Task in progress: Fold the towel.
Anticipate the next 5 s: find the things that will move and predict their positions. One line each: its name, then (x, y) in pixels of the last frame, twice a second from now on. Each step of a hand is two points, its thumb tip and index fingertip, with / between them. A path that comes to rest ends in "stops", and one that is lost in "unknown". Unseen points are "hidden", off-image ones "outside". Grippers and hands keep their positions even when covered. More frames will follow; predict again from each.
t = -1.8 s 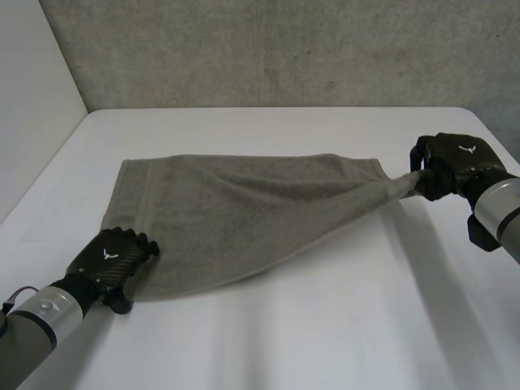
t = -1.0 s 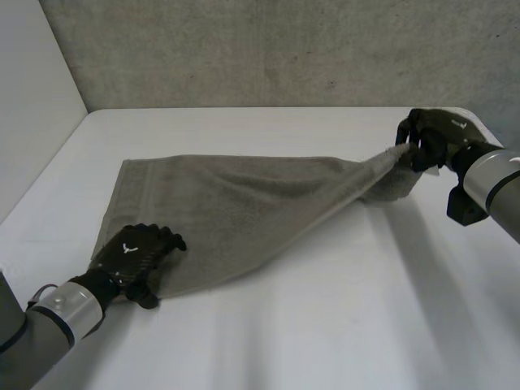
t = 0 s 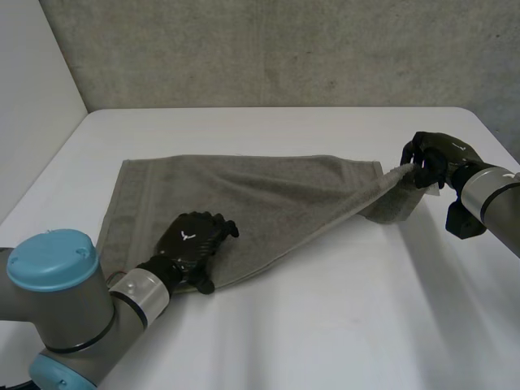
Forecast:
gray towel: (233, 214) (235, 213) (236, 211) (244, 214) (263, 221) (281, 229) (279, 214) (277, 197) (287, 197) (288, 206) (288, 205)
left black robot hand: (209, 290)/(236, 234) (197, 284)/(217, 239) (185, 278)/(197, 245) (175, 259)/(183, 235) (169, 224)/(176, 202) (163, 188)/(169, 169) (162, 201)/(167, 181) (162, 225)/(167, 201) (159, 235)/(172, 193) (173, 234)/(188, 175) (188, 248)/(207, 193)
right black robot hand: (418, 180)/(405, 164) (419, 181)/(407, 166) (420, 183)/(408, 167) (421, 186)/(409, 169) (422, 191)/(409, 173) (422, 196)/(409, 176) (413, 209)/(397, 189) (412, 222)/(395, 202) (447, 229)/(431, 207) (446, 234)/(431, 213) (451, 219)/(438, 201)

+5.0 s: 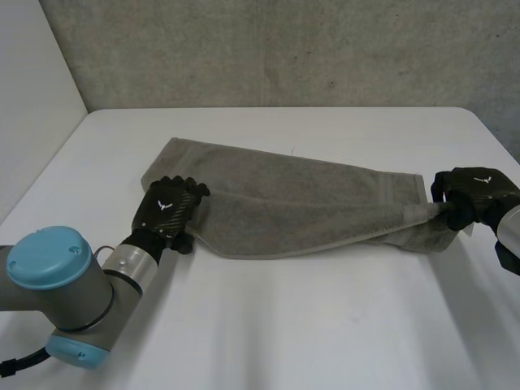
gray towel: (288, 205) (291, 198) (292, 191) (292, 191) (290, 199) (289, 207) (288, 209) (288, 224) (295, 231) (301, 231) (303, 226)
left black robot hand: (188, 248)/(207, 193) (175, 235)/(186, 193) (162, 223)/(167, 193) (148, 224)/(155, 196) (148, 241)/(161, 209) (148, 258)/(167, 222) (150, 267)/(171, 227) (110, 264)/(133, 226) (119, 218)/(134, 196) (136, 188)/(146, 166) (146, 200)/(153, 149)
right black robot hand: (451, 219)/(438, 201) (460, 214)/(447, 196) (469, 208)/(456, 191) (473, 207)/(461, 189) (472, 209)/(460, 189) (471, 210)/(460, 190) (470, 214)/(458, 193) (476, 258)/(454, 235) (473, 242)/(450, 223) (469, 232)/(446, 208) (466, 256)/(441, 212)

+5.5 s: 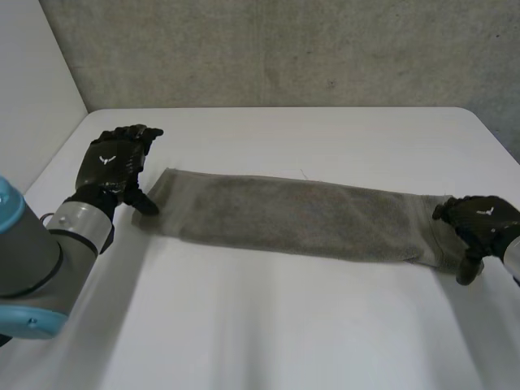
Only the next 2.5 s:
gray towel: (305, 220) (331, 223) (318, 224) (296, 223) stops
left black robot hand: (155, 211)/(161, 132) (155, 214)/(159, 133) (156, 216)/(161, 136) (164, 210)/(170, 128) (176, 197)/(182, 112) (187, 184)/(194, 96)
right black robot hand: (463, 280)/(435, 215) outside (243, 195)/(232, 171) (250, 199)/(240, 166) (261, 205)/(253, 158) (272, 210)/(265, 149)

